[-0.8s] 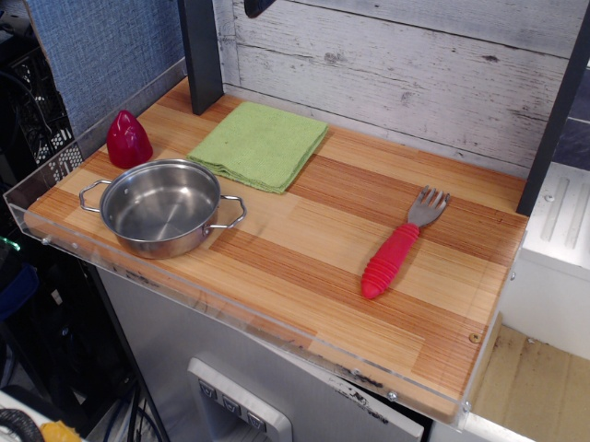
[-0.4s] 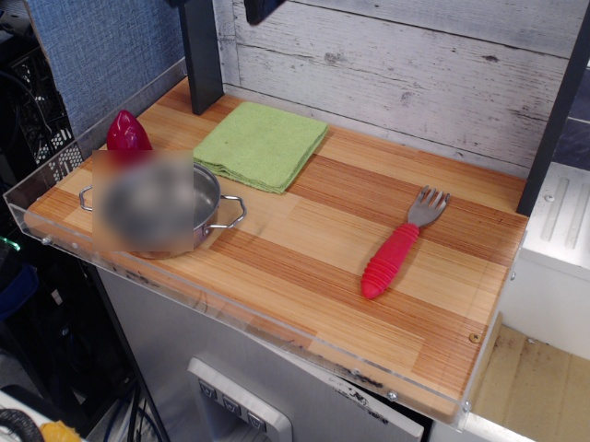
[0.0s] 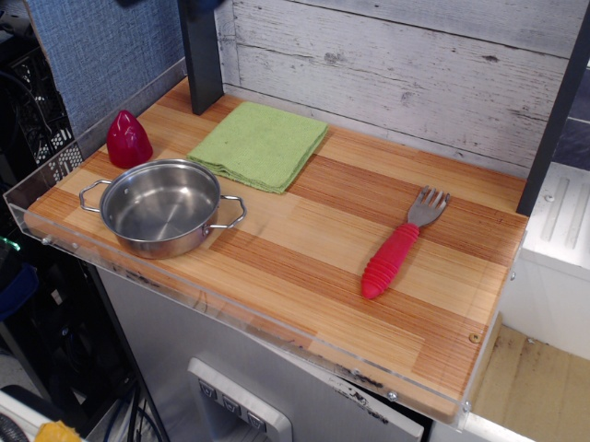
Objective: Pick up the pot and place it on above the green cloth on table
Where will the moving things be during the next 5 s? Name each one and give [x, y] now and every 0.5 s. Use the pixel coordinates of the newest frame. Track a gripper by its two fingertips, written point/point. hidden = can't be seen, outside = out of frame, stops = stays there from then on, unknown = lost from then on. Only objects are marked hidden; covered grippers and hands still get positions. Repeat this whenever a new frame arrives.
small steel pot: [161, 208] [161, 208] [161, 208] [162, 209] [164, 213] [166, 217] [164, 213] [152, 210] [168, 167] [207, 134] [254, 102]
black robot gripper: [126, 5]/[200, 16] [129, 70]/[200, 85] [132, 135]/[199, 154] [136, 193]/[200, 216] [143, 221]/[202, 248] [151, 249]/[204, 279] [169, 248]/[202, 270] [178, 232]/[194, 244] [191, 173]/[205, 184] [226, 140]/[238, 149] [274, 113]/[285, 121]

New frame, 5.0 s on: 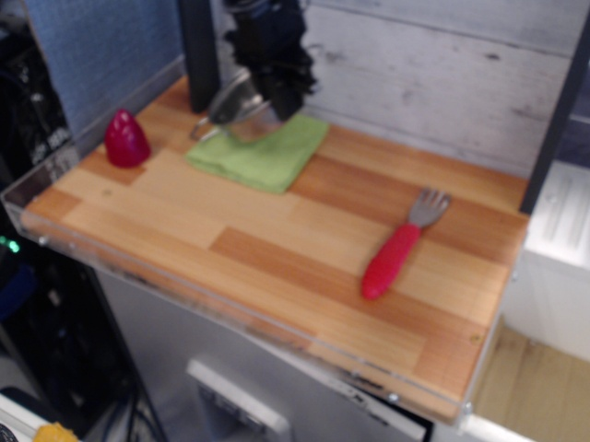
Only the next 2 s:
small steel pot: [254, 102] [236, 132] [226, 150] stops
folded green cloth: [257, 146] [230, 159] [213, 167] stops
black robot gripper: [274, 113]/[285, 121] [258, 152]/[270, 162] [228, 144]/[255, 155] [189, 80]/[242, 90] outside

